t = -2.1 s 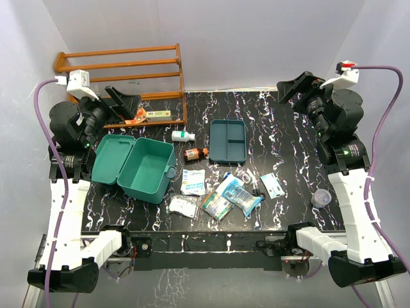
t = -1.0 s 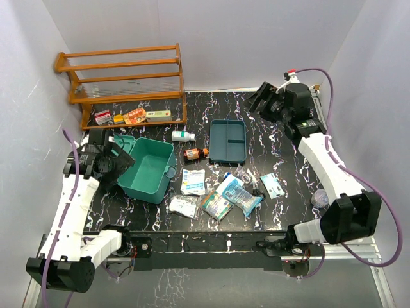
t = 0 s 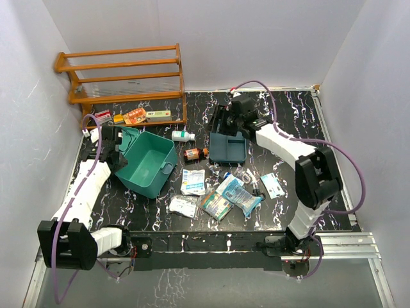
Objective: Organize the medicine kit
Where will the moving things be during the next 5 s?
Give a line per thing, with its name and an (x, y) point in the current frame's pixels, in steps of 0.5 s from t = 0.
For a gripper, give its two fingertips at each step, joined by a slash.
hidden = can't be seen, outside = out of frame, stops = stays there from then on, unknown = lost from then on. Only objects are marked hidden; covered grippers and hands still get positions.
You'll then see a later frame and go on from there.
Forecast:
white bottle with green label: (183, 136) (183, 136) (183, 136) (182, 136) (181, 135) (186, 140) (191, 143) (193, 144) (195, 150) stops
brown bottle with orange cap: (195, 154) (195, 154) (195, 154) (195, 154) (195, 154) (196, 158) (196, 161) stops
robot's left gripper: (112, 169)/(117, 166) (104, 166)/(120, 158) (108, 141)/(126, 132) (117, 126)/(135, 120) (115, 116)/(134, 112) (131, 117)/(149, 119) (157, 116)/(172, 127) (174, 130)/(186, 143) (189, 139)/(195, 153) (193, 148)/(197, 159) (195, 150)/(197, 157)
robot's right gripper: (206, 129)/(218, 131) (197, 136)/(208, 136) (191, 139)/(200, 135) (187, 142)/(195, 136) (188, 141)/(191, 137) (194, 148)/(197, 143) (197, 146)/(201, 143) (201, 143)/(206, 141) (202, 152)/(206, 150) stops

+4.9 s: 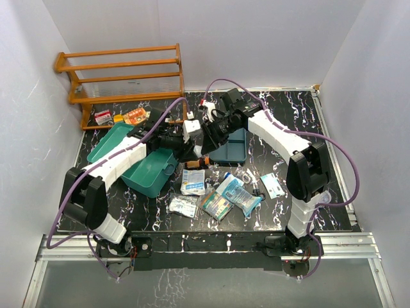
white bottle with green label: (194, 151) (181, 137) (149, 153) (157, 157) (162, 158) (163, 157) (163, 156) (163, 154) (165, 152) (169, 148) (169, 149)
robot's left gripper: (195, 150)/(198, 158) (178, 138)/(185, 144) (144, 147)/(152, 141) (151, 156)/(156, 148) (157, 158)/(161, 150) (157, 159)/(163, 149) (154, 157)/(162, 147) (153, 159)/(156, 156) (158, 163)/(160, 162) (161, 158)/(168, 154) (157, 151)/(164, 148)
robot's right gripper: (201, 153)/(205, 150) (208, 136)/(218, 128) (214, 131)/(227, 129) (214, 133)/(227, 133) (213, 135)/(225, 136) (202, 136)/(215, 137) (199, 136)/(211, 137) (202, 134)/(212, 137) (203, 139)/(212, 140) (204, 140)/(214, 141) (205, 137)/(215, 138)

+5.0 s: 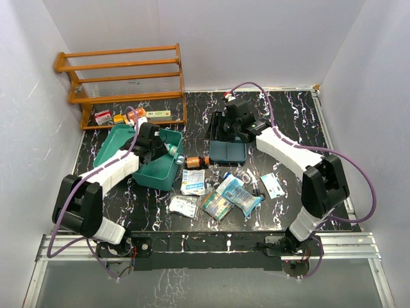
brown bottle with orange cap: (196, 162) (196, 162) (196, 162) (196, 162) (196, 162) (196, 162) (196, 162) (196, 162) (196, 162) (203, 150) (209, 135)
robot's left gripper: (157, 153)/(164, 150) (167, 151)/(168, 151) (169, 156)/(172, 156) (168, 149)/(171, 148) (166, 149)/(169, 147) (150, 128)/(162, 125) (137, 132)/(161, 129) (140, 132)/(164, 132) (143, 133)/(166, 133) (154, 132)/(176, 134) (177, 132)/(194, 133)
robot's right gripper: (205, 137)/(215, 138) (208, 146)/(217, 147) (209, 145)/(218, 145) (210, 147)/(219, 147) (209, 147)/(219, 147) (204, 150)/(215, 152) (203, 155)/(210, 164) (207, 157)/(212, 166) (206, 158)/(209, 164) (206, 151)/(210, 157) (213, 125)/(218, 129)

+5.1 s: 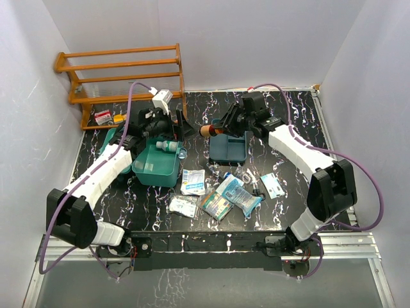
brown bottle with orange cap: (211, 130) (212, 138) (213, 146) (213, 147) (200, 135) (175, 130) (154, 140) (160, 149) (167, 153) stops
robot's left gripper: (182, 128)/(197, 131) (200, 131)/(209, 148) (208, 142)/(213, 157) (212, 147)/(214, 155) (202, 145)/(208, 151) (163, 130)/(170, 124) (150, 144)/(153, 135) (157, 150)/(159, 141) (165, 157)/(168, 148) (167, 158)/(171, 147) (168, 156)/(172, 145)
robot's right gripper: (215, 127)/(220, 130) (215, 135)/(220, 136) (214, 142)/(219, 143) (214, 142)/(219, 144) (229, 115)/(241, 121) (231, 115)/(241, 122) (232, 116)/(243, 123) (235, 116)/(247, 123) stops

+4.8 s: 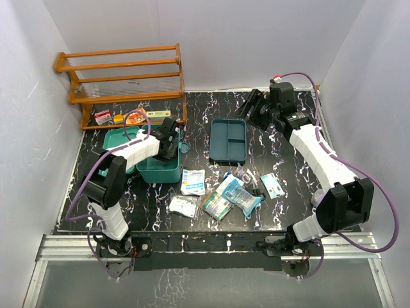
blue and clear plastic packet: (238, 194) (238, 194) (238, 194) (238, 194) (238, 194) (238, 194) (237, 194) (234, 189) (231, 171) (215, 161) (204, 154)
robot's left gripper: (168, 156)/(172, 146) (167, 150)/(171, 138) (158, 146)/(165, 135) (149, 130)/(164, 122) (154, 116)/(174, 113) (167, 120)/(187, 121) (169, 124)/(189, 124) (173, 126)/(192, 126) (185, 138)/(200, 138) (188, 147)/(196, 145) (193, 151)/(196, 148)
robot's right gripper: (235, 114)/(247, 121) (235, 114)/(247, 121) (236, 113)/(248, 121) (236, 127)/(249, 134) (238, 157)/(253, 162) (245, 186)/(261, 192) (244, 199)/(256, 206) (248, 197)/(250, 199) (244, 173)/(245, 174) (228, 158)/(229, 158) (218, 153)/(219, 153)

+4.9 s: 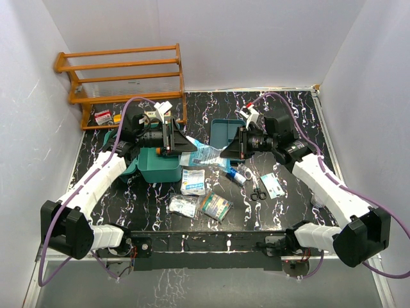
blue and clear plastic packet: (205, 155) (201, 153) (199, 150) (180, 148) (159, 151) (157, 156) (161, 160) (160, 161) stops
robot's left gripper: (192, 151)/(197, 148) (193, 151)/(196, 149) (193, 149)/(193, 148) (184, 147)/(185, 147) (150, 144)/(151, 144) (155, 156)/(158, 155) (162, 161)/(166, 159) (144, 157)/(159, 153) (144, 156)/(152, 155) (147, 164)/(157, 162) (149, 168)/(158, 166)
robot's right gripper: (220, 154)/(221, 154) (216, 151)/(217, 151) (214, 149)/(217, 148) (224, 149)/(231, 149) (221, 151)/(228, 152) (220, 155)/(227, 156) (227, 141)/(235, 142) (225, 136)/(233, 137) stops

